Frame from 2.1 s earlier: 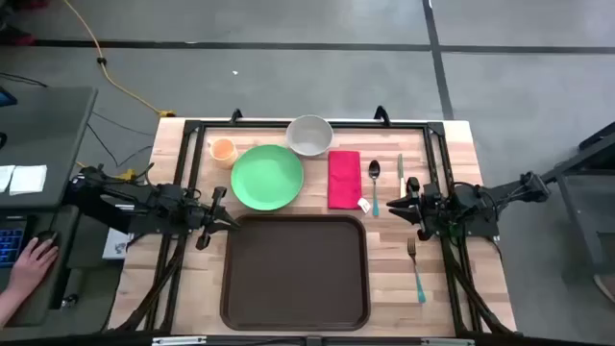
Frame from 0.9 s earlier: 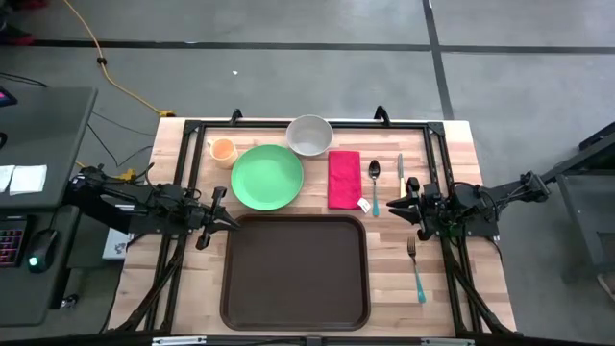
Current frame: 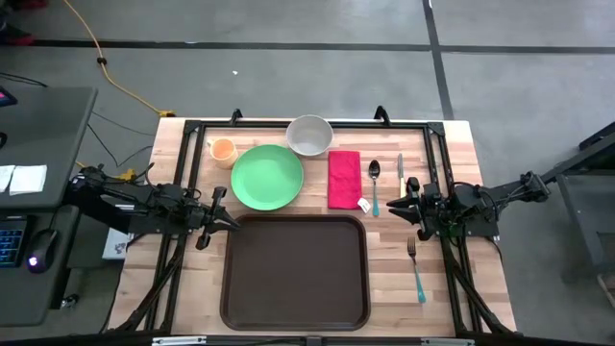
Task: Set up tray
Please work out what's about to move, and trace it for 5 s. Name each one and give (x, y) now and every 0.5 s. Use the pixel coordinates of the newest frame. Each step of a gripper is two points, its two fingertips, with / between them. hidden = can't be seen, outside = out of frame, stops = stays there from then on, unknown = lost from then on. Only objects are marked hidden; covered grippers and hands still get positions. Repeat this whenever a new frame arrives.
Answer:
robot's left gripper: (240, 227)/(238, 231) (240, 227)/(238, 231) (240, 227)/(238, 231) (240, 226)/(239, 230) (241, 224)/(239, 229) (237, 199)/(237, 203) (225, 172)/(226, 177) (226, 158)/(227, 163) (221, 154)/(222, 159) (217, 158)/(219, 163) (228, 161)/(229, 166)
robot's right gripper: (389, 210)/(388, 206) (389, 210)/(388, 206) (389, 210)/(388, 206) (390, 208)/(389, 204) (392, 200)/(391, 197) (392, 195)/(391, 191) (393, 189)/(392, 186) stops

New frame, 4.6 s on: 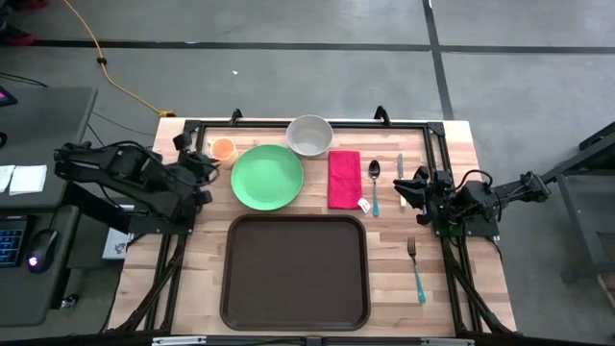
robot's left gripper: (220, 160)/(221, 164) (227, 159)/(229, 163) (220, 146)/(221, 150) (216, 138)/(218, 142) (225, 142)/(225, 146) (224, 151)/(224, 154) (225, 151)/(224, 154) (225, 149)/(225, 153) (227, 147)/(227, 150) (221, 149)/(221, 152) (220, 157)/(221, 161)

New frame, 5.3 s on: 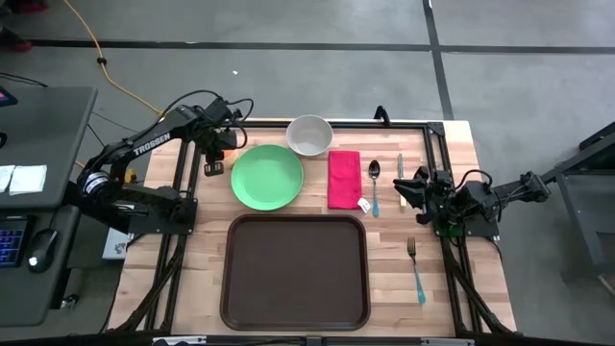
orange mug: (223, 153) (223, 153) (223, 153) (223, 153) (223, 153) (223, 153) (223, 153) (223, 153) (223, 154) (219, 155) (209, 152)
robot's left gripper: (221, 156)/(222, 159) (219, 153)/(219, 160) (219, 150)/(220, 160) (219, 157)/(219, 166) (221, 153)/(221, 162) (223, 153)/(223, 162) (223, 155)/(223, 159) (223, 157)/(223, 157) (221, 159)/(221, 159) (214, 156)/(214, 156) (202, 153)/(202, 153)

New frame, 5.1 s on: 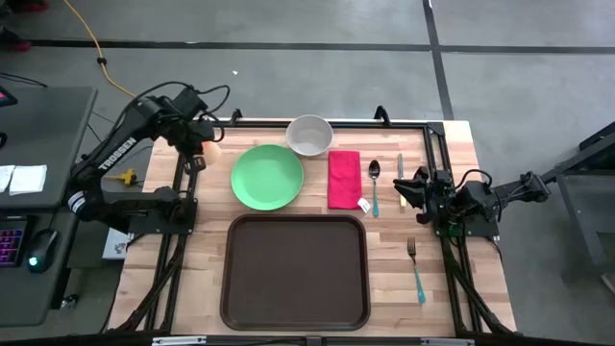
orange mug: (208, 152) (206, 152) (208, 160) (215, 174) (226, 186) (238, 199) (251, 219) hidden hidden hidden (248, 229)
robot's left gripper: (201, 152)/(201, 152) (200, 152)/(200, 152) (210, 163)/(210, 163) (217, 177)/(217, 177) (229, 190)/(229, 190) (235, 200)/(235, 200) (249, 223)/(249, 223) (253, 237)/(253, 237) (251, 236)/(251, 236) (247, 237)/(247, 237) (248, 241)/(248, 241)

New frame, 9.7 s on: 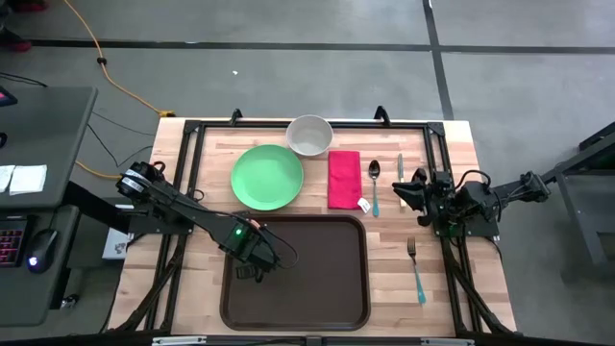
robot's left gripper: (249, 244)/(249, 247) (250, 245)/(250, 248) (250, 245)/(250, 248) (250, 245)/(250, 249) (250, 243)/(250, 251) (250, 239)/(251, 250) (249, 224)/(251, 236) (252, 221)/(253, 233) (252, 222)/(252, 235) (253, 221)/(253, 233) (258, 190)/(261, 201)

